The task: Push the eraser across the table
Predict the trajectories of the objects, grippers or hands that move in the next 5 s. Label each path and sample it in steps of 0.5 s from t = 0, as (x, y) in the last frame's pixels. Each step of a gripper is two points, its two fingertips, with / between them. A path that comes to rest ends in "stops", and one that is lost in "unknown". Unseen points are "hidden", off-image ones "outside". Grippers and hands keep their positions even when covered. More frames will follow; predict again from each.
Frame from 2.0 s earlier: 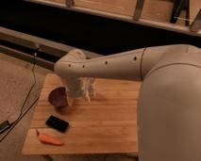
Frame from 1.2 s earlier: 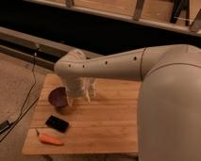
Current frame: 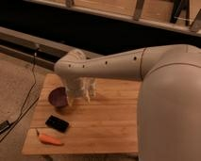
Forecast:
black rectangular eraser: (57, 124) (57, 124) (57, 124) (57, 124) (57, 124) (57, 124) (57, 124) (57, 124) (58, 124) (59, 125) (61, 126)
robot's right gripper: (70, 106)/(90, 104) (70, 106)/(90, 104) (70, 106)/(90, 104) (67, 111)/(86, 107) (57, 116)/(75, 109) (45, 118)/(63, 109) (39, 119)/(56, 109) (39, 120)/(52, 112) (45, 118)/(47, 117) (48, 120)/(49, 120) (55, 121)/(56, 120)

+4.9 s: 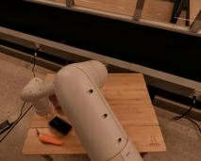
black rectangular eraser: (60, 126) (64, 129) (67, 132) (70, 135) stops
robot's right gripper: (52, 121)/(53, 120) (64, 123)/(65, 123) (71, 123)/(72, 123) (71, 119)/(72, 118) (62, 120)/(68, 116) (56, 126)/(72, 114) (52, 134)/(71, 119) (58, 142)/(77, 126) (63, 146)/(82, 131) (64, 140)/(84, 126) (65, 138)/(84, 125)

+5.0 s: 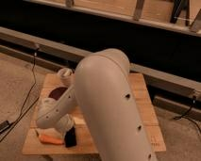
black rectangular eraser: (70, 135) (71, 135) (72, 134) (73, 134) (78, 131) (84, 129) (90, 127) (96, 125) hidden hidden hidden
robot's right gripper: (65, 138)/(84, 125) (67, 136)/(85, 123) (74, 135)/(91, 123) (79, 135)/(96, 123) (82, 132)/(100, 121) (88, 129)/(105, 119) (94, 126)/(111, 118) (100, 125)/(118, 118) (106, 125)/(124, 118) (113, 125)/(132, 120) (114, 126)/(133, 122)

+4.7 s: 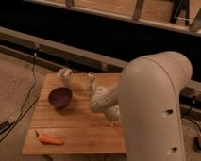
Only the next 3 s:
robot's right gripper: (114, 126)/(134, 121) (112, 126)/(132, 122) (111, 123)/(134, 121) (106, 123)/(130, 121) stops

